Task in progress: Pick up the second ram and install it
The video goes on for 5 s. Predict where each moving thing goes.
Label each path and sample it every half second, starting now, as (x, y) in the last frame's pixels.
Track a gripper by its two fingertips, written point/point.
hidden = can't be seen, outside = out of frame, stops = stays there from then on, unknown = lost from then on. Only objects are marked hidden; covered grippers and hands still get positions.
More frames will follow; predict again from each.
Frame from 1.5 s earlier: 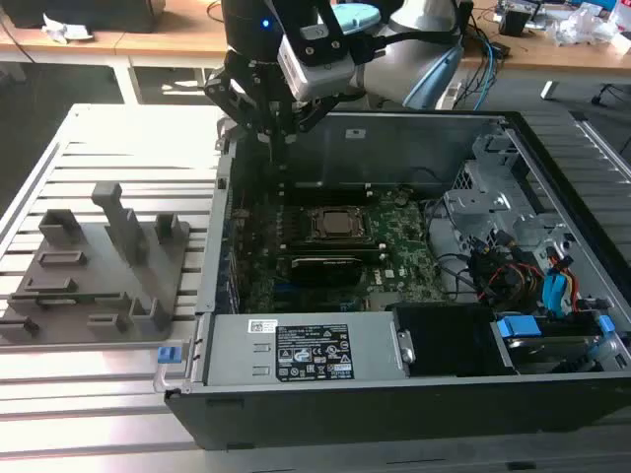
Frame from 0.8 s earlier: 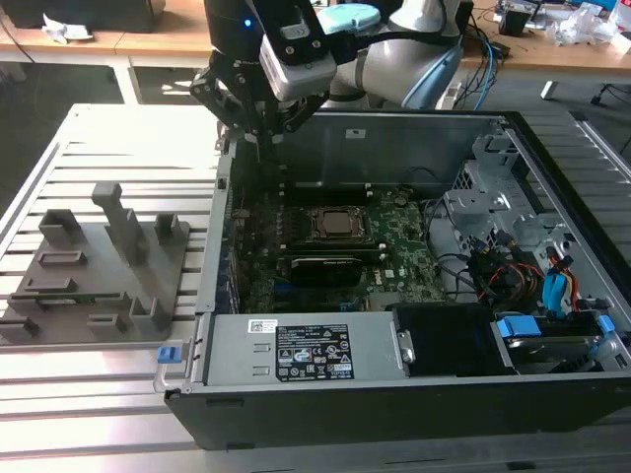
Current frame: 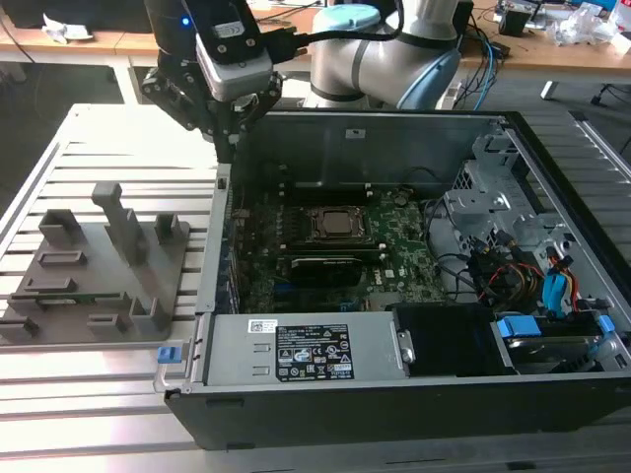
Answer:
gripper: (205, 168)/(204, 168) (163, 168)/(163, 168) (121, 169)/(121, 169) (89, 169)/(89, 169) (56, 169)/(55, 169) (24, 170)/(24, 170) (2, 172)/(1, 172) outside stops

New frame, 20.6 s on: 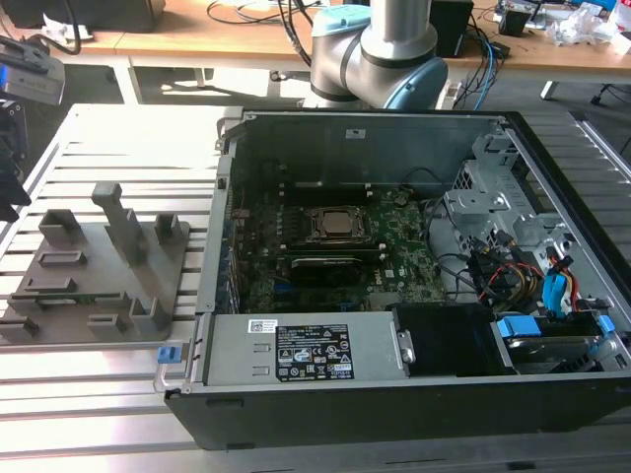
gripper: outside (1, 218)/outside (3, 220)/outside (5, 223)/outside (8, 226)/outside (10, 233)/outside (15, 241)/(5, 256) (22, 250)/(13, 264) (30, 259)/(21, 273) (35, 266)/(27, 280) (40, 272)/(32, 286)

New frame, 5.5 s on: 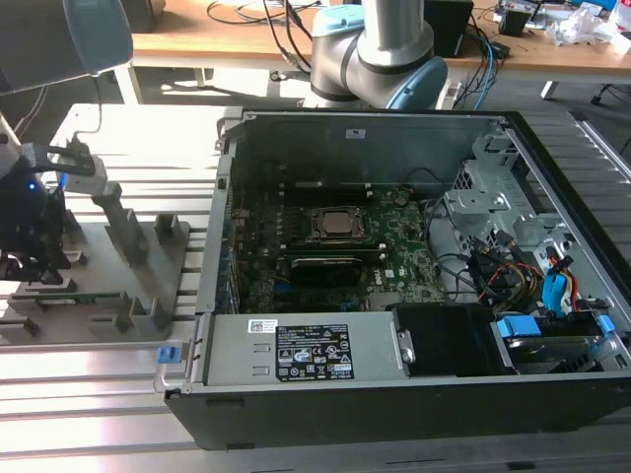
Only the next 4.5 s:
gripper: (44, 278)/(36, 292) (49, 292)/(42, 306) (49, 300)/(43, 314) (54, 303)/(48, 317) (56, 303)/(50, 317) (59, 303)/(53, 317) (57, 305)/(51, 319) (56, 305)/(50, 319) (54, 303)/(48, 316) (52, 308)/(51, 311)

